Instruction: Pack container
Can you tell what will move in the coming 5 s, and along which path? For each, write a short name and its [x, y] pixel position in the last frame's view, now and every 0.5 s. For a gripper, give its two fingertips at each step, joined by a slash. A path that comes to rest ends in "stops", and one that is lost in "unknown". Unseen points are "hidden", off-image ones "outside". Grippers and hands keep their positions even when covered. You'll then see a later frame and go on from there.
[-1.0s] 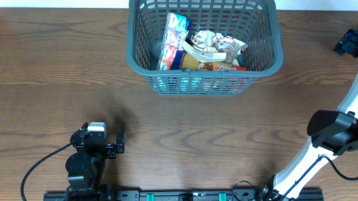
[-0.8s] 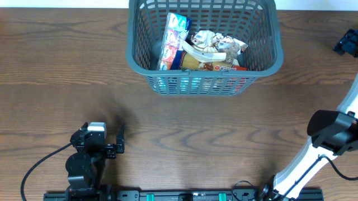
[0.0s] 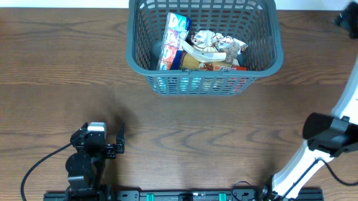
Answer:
robot's right gripper: [349, 17]/outside outside [283, 70]/[321, 76] [263, 98]/[295, 102] [257, 105]/[287, 108] [250, 114]/[279, 115] [250, 115]/[279, 114] [251, 114]/[281, 112] stops

